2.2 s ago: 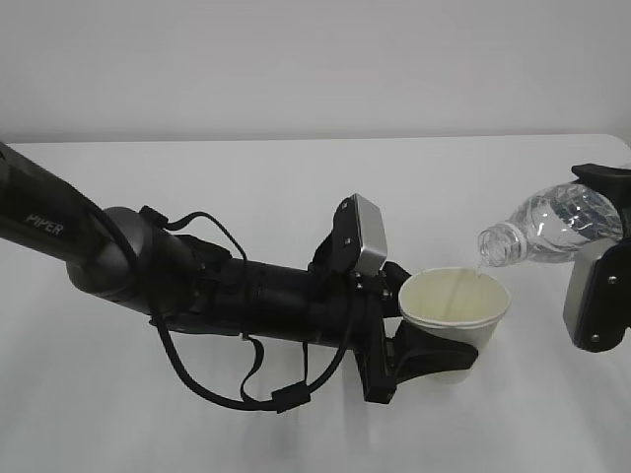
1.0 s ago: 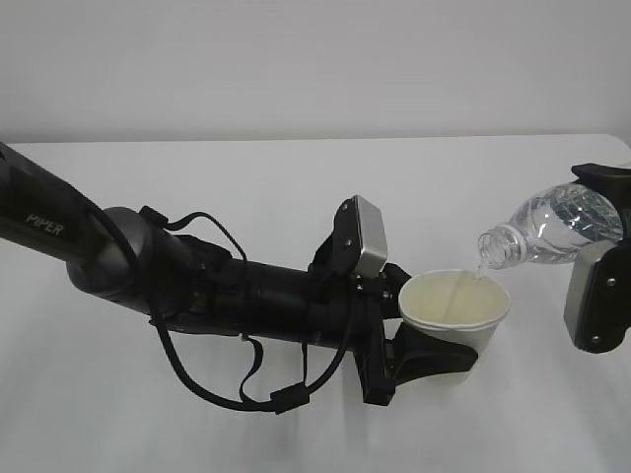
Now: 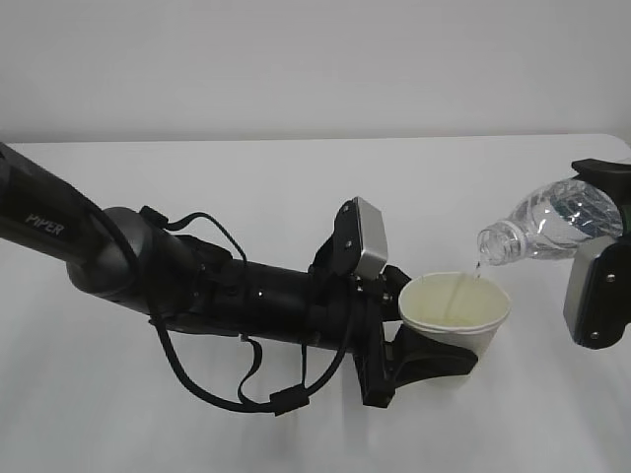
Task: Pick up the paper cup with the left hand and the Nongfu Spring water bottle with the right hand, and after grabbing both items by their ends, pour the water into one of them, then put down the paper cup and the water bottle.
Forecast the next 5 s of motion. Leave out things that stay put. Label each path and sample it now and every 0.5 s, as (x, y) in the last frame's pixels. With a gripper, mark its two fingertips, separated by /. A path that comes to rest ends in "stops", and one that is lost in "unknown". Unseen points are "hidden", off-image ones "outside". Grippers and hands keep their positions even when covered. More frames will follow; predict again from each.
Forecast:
robot's right gripper: (571, 208)/(579, 163) (571, 208)/(579, 164) (569, 210)/(576, 166) (569, 211)/(575, 166) (569, 211)/(575, 166) (569, 211)/(575, 167) (569, 211)/(574, 166) (567, 212)/(572, 168) (566, 213)/(570, 169) stops

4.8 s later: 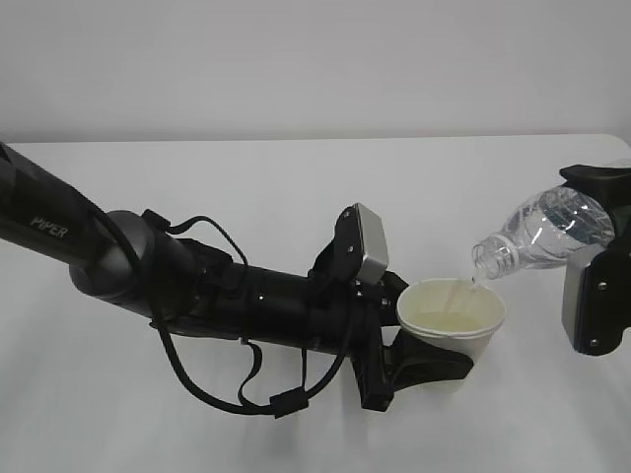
robot's right gripper: (564, 214)/(567, 170) (564, 214)/(567, 171) (564, 214)/(567, 171) (564, 214)/(566, 171) (564, 214)/(566, 171) (564, 214)/(566, 171) (564, 214)/(566, 171) (564, 214)/(565, 171) (564, 214)/(565, 171) (561, 215)/(568, 170) (535, 239)/(548, 196)

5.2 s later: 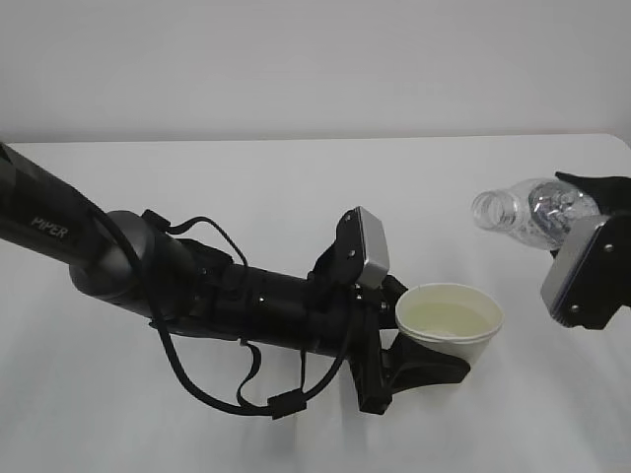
white paper cup: (448, 337) (444, 334) (442, 327) (441, 321) (437, 304) (436, 299) stops
clear water bottle with green label: (560, 216) (570, 195) (581, 175) (592, 155) (602, 150) (607, 155) (612, 174) (608, 201) (595, 221) (570, 206) (544, 204)
robot's left gripper: (459, 332)/(472, 371) (453, 328)/(467, 366) (451, 323)/(466, 360) (449, 313)/(466, 349) (446, 298)/(466, 330) (444, 293)/(465, 324) stops
robot's right gripper: (544, 216)/(566, 173) (544, 204)/(576, 163) (544, 183)/(585, 148) (544, 175)/(588, 147) (550, 169)/(597, 150) (554, 166)/(600, 152) (564, 189)/(610, 179) (559, 217)/(604, 210) (540, 243)/(582, 237) (518, 218)/(556, 214) (497, 219)/(532, 216)

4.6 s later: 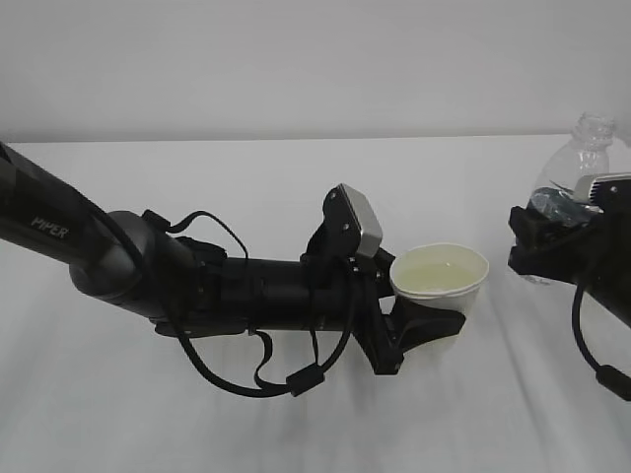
white paper cup: (438, 296) (438, 296) (438, 296) (437, 297) (437, 298) (427, 285) (398, 257) (362, 235) (327, 224) (287, 218) (233, 217)
clear water bottle with green label: (565, 202) (539, 204) (524, 208) (516, 213) stops
robot's left gripper: (447, 290)/(467, 322) (447, 290)/(467, 322) (447, 290)/(467, 322) (445, 291)/(466, 323) (444, 291)/(465, 323) (440, 283)/(462, 313) (404, 250)/(426, 273) (370, 224)/(392, 245) (344, 212)/(365, 231) (297, 218)/(318, 235) (230, 217)/(257, 228)
robot's right gripper: (513, 217)/(551, 213) (494, 219)/(529, 215) (479, 224)/(512, 220) (467, 228)/(517, 220) (471, 219)/(523, 212) (490, 229)/(547, 223) (519, 245)/(578, 236) (534, 256)/(592, 247) (534, 256)/(592, 247) (535, 256)/(593, 246) (540, 254)/(598, 246)

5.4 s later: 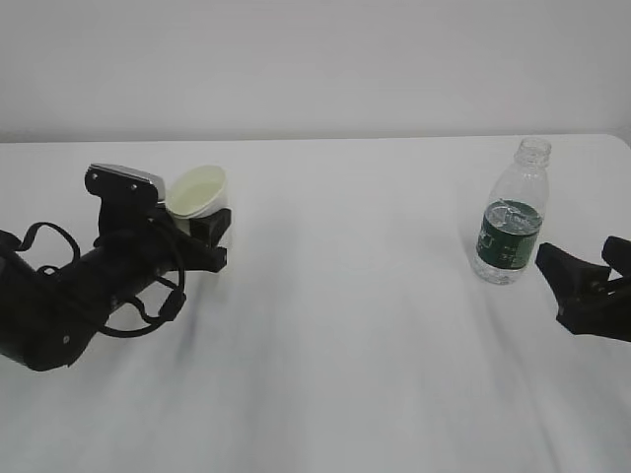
white paper cup: (200, 208) (159, 199) (154, 211) (151, 224) (151, 229) (156, 234) stops
robot's left gripper: (198, 208)/(228, 215) (159, 205)/(191, 207) (157, 211)/(189, 213) (152, 229)/(184, 231) (150, 236)/(186, 239) (153, 240)/(201, 247) (141, 255)/(190, 263) (120, 255)/(171, 262) (97, 208)/(149, 213) (45, 123)/(102, 123) outside/(37, 49)
robot's right gripper: (541, 253)/(599, 246) (542, 253)/(600, 246) (543, 253)/(601, 246) (543, 253)/(601, 246) (543, 253)/(602, 246) (543, 253)/(602, 246) (537, 255)/(595, 246) (531, 289)/(588, 278) (562, 237)/(624, 227) (591, 120)/outside (622, 54)/outside

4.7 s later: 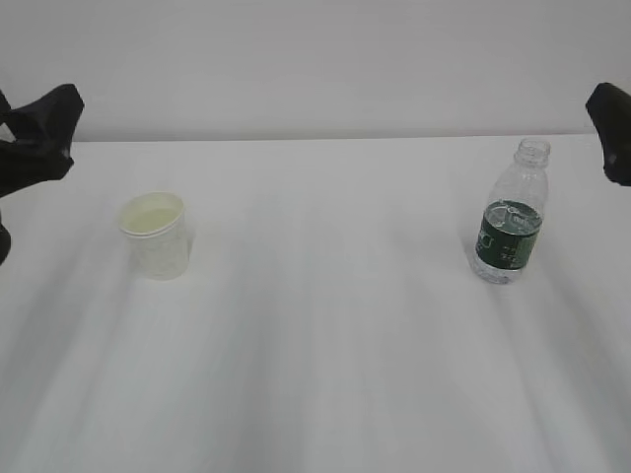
robot's left gripper: (16, 92)/(74, 87) outside/(7, 11) outside outside outside stops
robot's right gripper: (597, 89)/outside outside outside outside stops

